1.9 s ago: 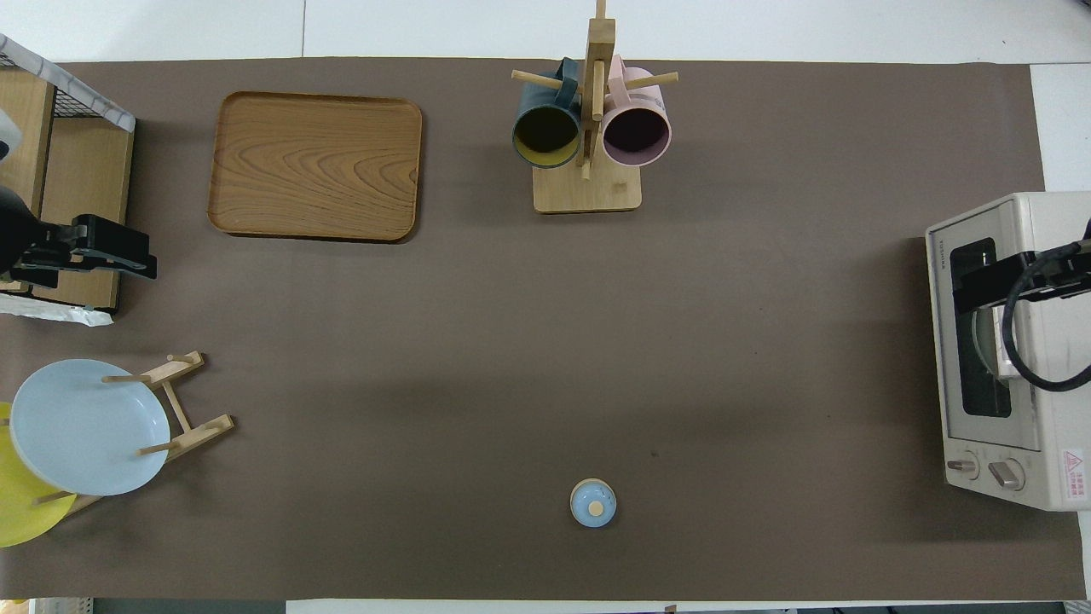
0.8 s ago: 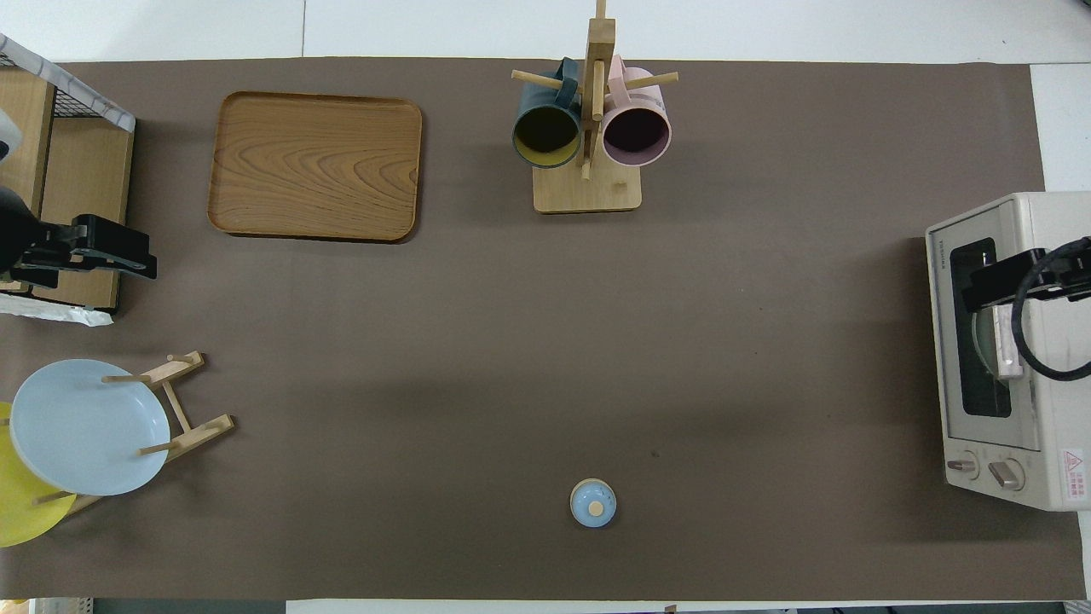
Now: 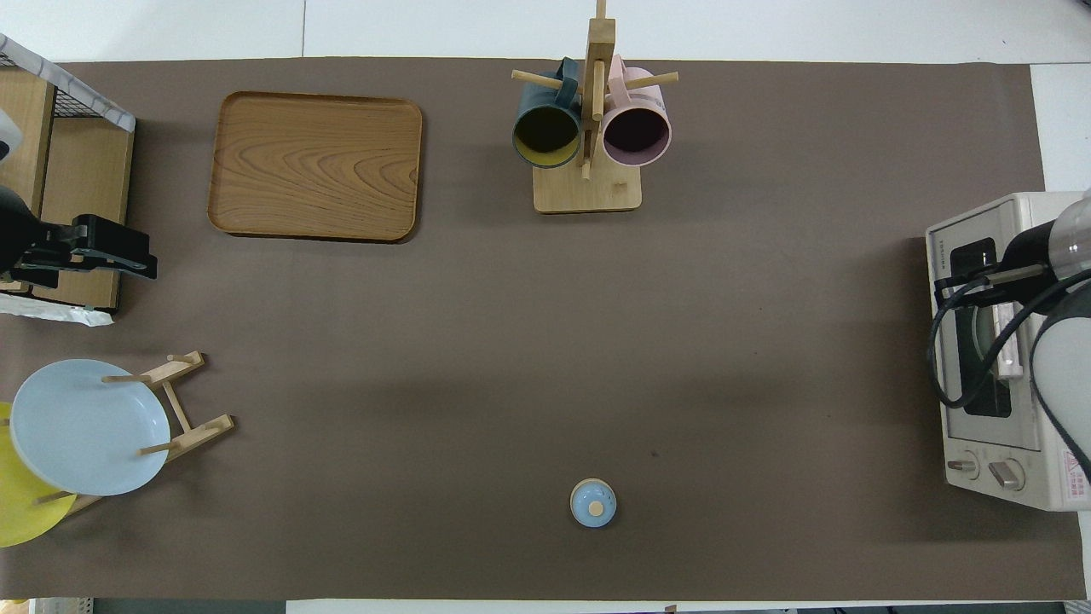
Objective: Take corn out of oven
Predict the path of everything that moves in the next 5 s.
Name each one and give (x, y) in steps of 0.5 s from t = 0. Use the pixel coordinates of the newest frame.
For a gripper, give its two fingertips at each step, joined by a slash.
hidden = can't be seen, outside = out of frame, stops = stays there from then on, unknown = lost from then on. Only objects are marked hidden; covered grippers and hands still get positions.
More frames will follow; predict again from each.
toaster oven door: (984, 324) (984, 324) (984, 324) (984, 324) (969, 325) (928, 328) (904, 330) (894, 332) (887, 334) stops
pale green plate: (1028, 333) (1028, 333) (1028, 333) (1028, 333) hidden hidden hidden hidden hidden hidden (972, 326)
robot's right gripper: (944, 299)/(942, 299) (967, 298)/(966, 298) (1002, 315)/(1001, 315) (1002, 315)/(1001, 315) (987, 315)/(986, 315) (891, 318)/(890, 319) (852, 321)/(852, 322) (829, 324)/(828, 325) (819, 337)/(818, 337) (860, 321)/(839, 324) (928, 327)/(874, 331)

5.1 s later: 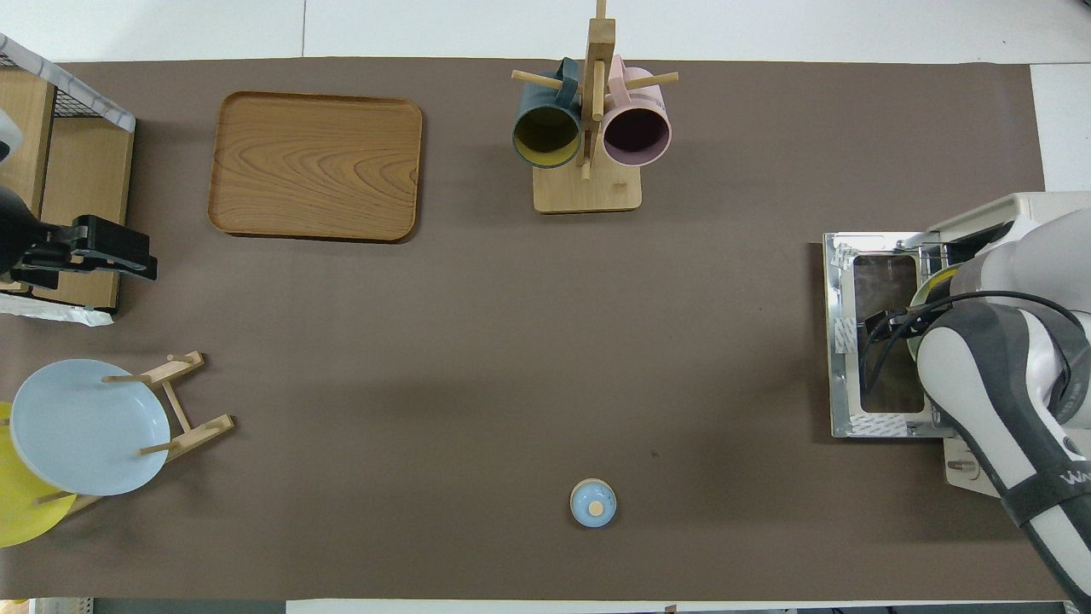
toaster oven door: (885, 334) (885, 334) (885, 334) (885, 334) (885, 334) (885, 334) (885, 334) (885, 334) (885, 334) (891, 333) (935, 327)
pale green plate: (972, 326) (961, 326) hidden (675, 347) (582, 381) (574, 382) stops
yellow corn cob: (965, 322) (954, 324) hidden hidden (599, 378) (577, 381) stops
robot's left gripper: (145, 266)/(51, 276) (145, 266)/(51, 276) (145, 267)/(51, 276) (146, 268)/(52, 278) (131, 271)/(38, 283) (134, 273)/(41, 285) (206, 286)/(118, 300) (410, 314)/(335, 338) (560, 318)/(502, 348) (591, 331)/(539, 360) (587, 340)/(538, 367)
robot's right gripper: (925, 329)/(873, 334) (907, 342)/(894, 345) (780, 326)/(778, 326) (605, 364)/(603, 365) (517, 394)/(515, 394) (527, 364)/(494, 362) (613, 334)/(612, 334) (732, 334)/(732, 334) (801, 335)/(800, 335) (827, 333)/(826, 333) (932, 326)/(932, 326)

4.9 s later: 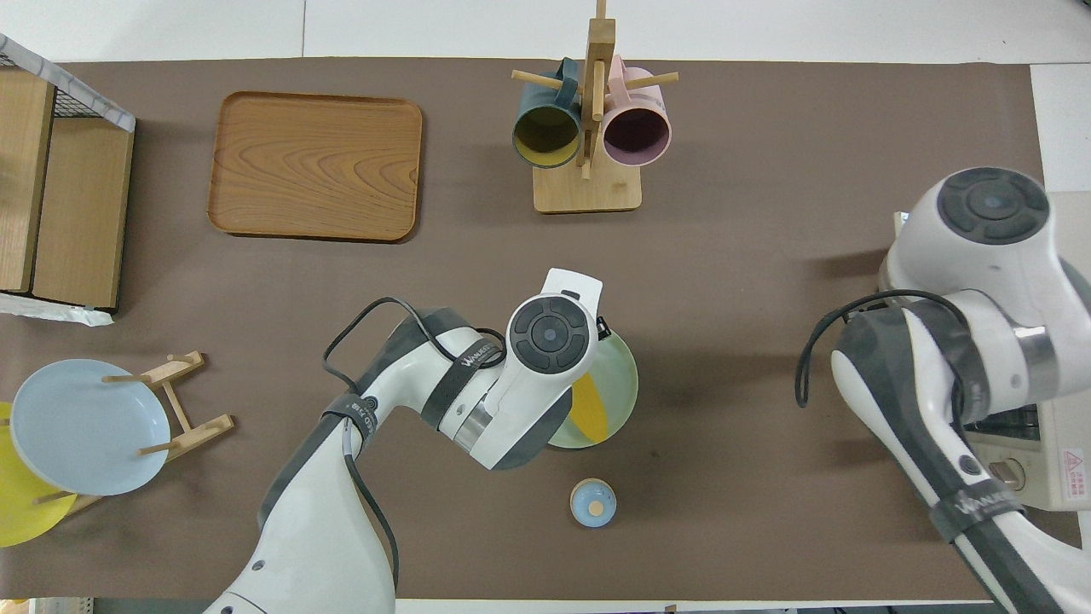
toaster oven door: (922, 327) (984, 324) stops
yellow corn cob: (571, 382) (576, 382) (556, 365) (402, 275) (274, 208) (299, 175) (309, 173) stops
robot's left gripper: (586, 338)/(537, 365) (582, 347)/(551, 363) (568, 327)/(536, 342) (412, 225)/(373, 238) (295, 174)/(258, 182) (320, 150)/(287, 153) (332, 147)/(300, 149) (337, 143)/(286, 146) (300, 124)/(236, 129) (176, 157)/(92, 166) (118, 228)/(24, 240)
robot's right gripper: (895, 328)/(894, 328) (1014, 325)/(1013, 325) (1009, 315)/(983, 319) (1007, 296)/(913, 313) (1014, 301)/(919, 312) (1023, 285)/(930, 292) (1031, 283)/(938, 288) stops

